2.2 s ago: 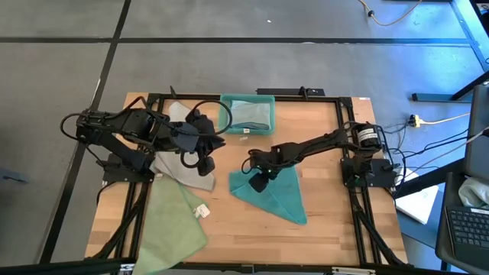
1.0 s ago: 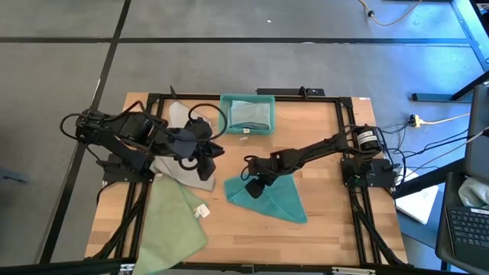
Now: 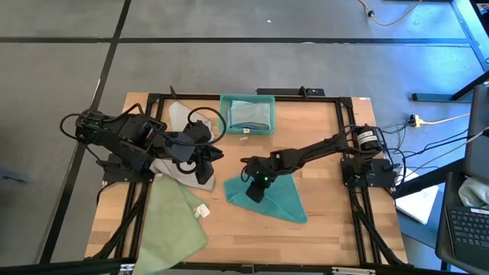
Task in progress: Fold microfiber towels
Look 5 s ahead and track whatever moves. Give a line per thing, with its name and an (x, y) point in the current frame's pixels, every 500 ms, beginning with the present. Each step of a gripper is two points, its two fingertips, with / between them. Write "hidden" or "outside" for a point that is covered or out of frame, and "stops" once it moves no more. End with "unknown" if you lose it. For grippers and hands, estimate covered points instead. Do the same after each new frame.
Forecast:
teal microfiber towel: (270, 193) (267, 195) (264, 200) (264, 203) (265, 204) (276, 203) (291, 196) (291, 196) (291, 196) (293, 197) (300, 199)
robot's left gripper: (222, 154)/(223, 156) (222, 153)/(223, 155) (221, 159)/(222, 161) (220, 163)/(220, 166) (220, 161)/(221, 164) (220, 163)/(221, 165) (220, 158)/(221, 161) (220, 155)/(221, 158) (215, 164)/(215, 166) (211, 169)/(211, 172) (211, 167)/(211, 170)
robot's right gripper: (251, 194)/(251, 194) (248, 222)/(248, 222) (249, 233)/(249, 229) (250, 217)/(254, 212) (274, 220)/(280, 215) (301, 214)/(303, 207) (296, 199)/(300, 192) (267, 211)/(272, 205) (263, 225)/(266, 219) (277, 230)/(281, 223) (292, 229)/(295, 222)

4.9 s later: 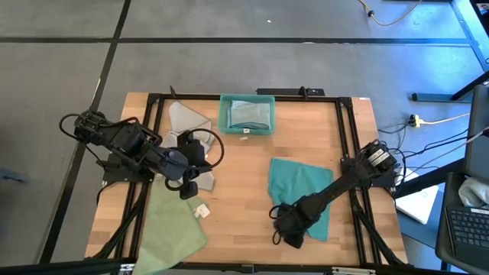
robot's left gripper: (211, 167)/(211, 170) (213, 161)/(213, 164) (212, 164)/(212, 167) (212, 164)/(212, 167) (211, 167)/(211, 170) (207, 172)/(207, 175) (206, 173)/(207, 176) (210, 177)/(211, 180) (211, 176)/(211, 179) (215, 177)/(216, 180) (216, 177)/(217, 180)
robot's right gripper: (297, 230)/(300, 223) (274, 210)/(278, 202) (268, 220)/(273, 214) (253, 231)/(257, 225) (273, 229)/(274, 221) (283, 231)/(282, 222) (279, 230)/(279, 222) (276, 220)/(277, 214) (280, 214)/(280, 214) (288, 201)/(288, 201) (304, 213)/(304, 213)

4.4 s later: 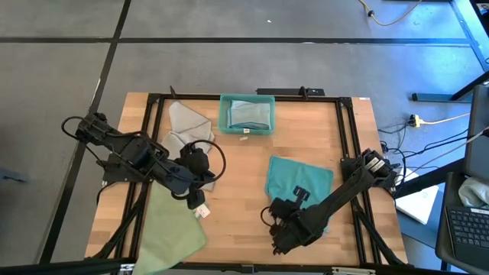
robot's left gripper: (215, 177)/(215, 180) (216, 177)/(217, 180) (216, 178)/(217, 181) (224, 172)/(224, 175) (271, 196)/(271, 198) (295, 208)/(296, 213) (296, 206)/(297, 216) (301, 206)/(303, 216) (306, 211)/(309, 222) (307, 212)/(309, 223) (301, 211)/(303, 222)
robot's right gripper: (282, 205)/(282, 205) (301, 208)/(301, 208) (308, 215)/(309, 215) (291, 203)/(296, 197) (312, 195)/(317, 188) (328, 190)/(331, 183) (329, 177)/(331, 169) (334, 154)/(335, 146) (337, 164)/(336, 154) stops

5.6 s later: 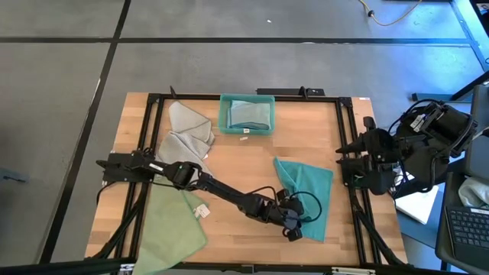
teal microfiber towel: (307, 197) (307, 197) (307, 197) (307, 197) (306, 197) (305, 197) (300, 198) (289, 203) (285, 204) stops
robot's left gripper: (302, 209)/(305, 219) (297, 204)/(300, 214) (301, 216)/(304, 227) (301, 205)/(305, 215) (296, 206)/(300, 216) (292, 209)/(294, 215) (276, 207)/(276, 207) (253, 219)/(253, 220) (248, 226)/(249, 229) (243, 231)/(244, 235) (251, 198)/(253, 202)
robot's right gripper: (336, 163)/(336, 153) (336, 162)/(336, 153) (336, 162)/(336, 153) (333, 170)/(333, 161) (333, 170)/(333, 161) (333, 170)/(333, 161) (333, 169)/(333, 159) (333, 168)/(332, 159) (332, 190)/(331, 181) (318, 233)/(316, 226) (310, 226)/(309, 219)

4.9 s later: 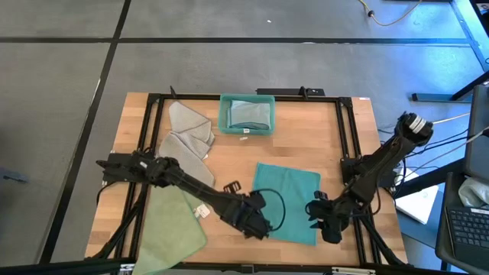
robot's left gripper: (246, 203)/(248, 207) (258, 191)/(260, 195) (276, 184)/(277, 188) (262, 174)/(263, 177) (252, 171)/(253, 174) (252, 162)/(254, 166) (249, 161)/(252, 164) (243, 176)/(246, 179) (219, 171)/(221, 175) (204, 169)/(205, 173) (203, 178)/(208, 184)
robot's right gripper: (311, 228)/(309, 221) (315, 227)/(314, 221) (317, 220)/(316, 213) (317, 207)/(317, 200) (311, 199)/(312, 193) (313, 196)/(314, 189) (306, 187)/(306, 179) (311, 200)/(308, 193) stops

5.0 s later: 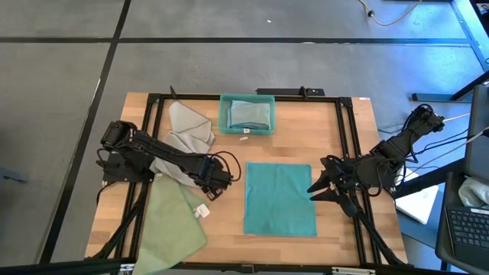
gray microfiber towel: (183, 161) (183, 161) (183, 161) (183, 161) (183, 161) (183, 161) (185, 160) (188, 160) (194, 163) (208, 169) (216, 175)
robot's left gripper: (203, 178)/(208, 184) (208, 181)/(214, 185) (210, 188)/(216, 191) (206, 187)/(213, 191) (209, 187)/(211, 188) (210, 188)/(210, 188) (221, 188)/(221, 188) (228, 178)/(228, 178) (233, 181)/(233, 181) (241, 175)/(241, 175) (240, 174)/(240, 174)
robot's right gripper: (311, 200)/(308, 193) (311, 200)/(308, 193) (311, 200)/(308, 193) (311, 200)/(308, 193) (311, 200)/(308, 193) (311, 200)/(308, 193) (311, 200)/(308, 193) (311, 200)/(308, 193) (311, 200)/(308, 193) (305, 195)/(303, 188) (295, 188)/(293, 182)

